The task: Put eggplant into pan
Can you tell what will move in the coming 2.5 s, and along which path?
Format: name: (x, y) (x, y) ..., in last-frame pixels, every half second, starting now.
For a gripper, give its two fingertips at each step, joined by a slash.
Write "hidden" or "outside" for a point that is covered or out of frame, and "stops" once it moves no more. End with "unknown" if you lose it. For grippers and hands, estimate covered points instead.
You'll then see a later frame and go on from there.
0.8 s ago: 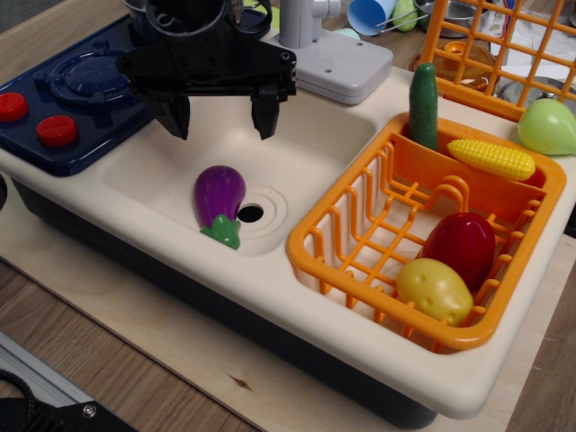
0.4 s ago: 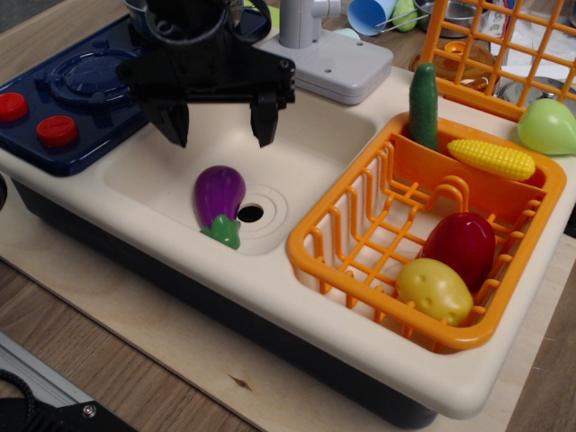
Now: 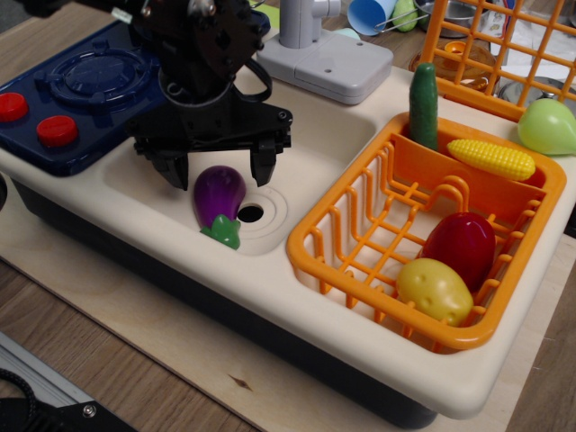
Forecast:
purple toy eggplant: (220, 205) (209, 170) (198, 134) (172, 94) (112, 31) (137, 0)
black robot gripper: (184, 188)/(261, 185) (173, 157)/(247, 156) (163, 125)/(234, 127) (139, 86)/(209, 91) (81, 18)/(151, 28) outside

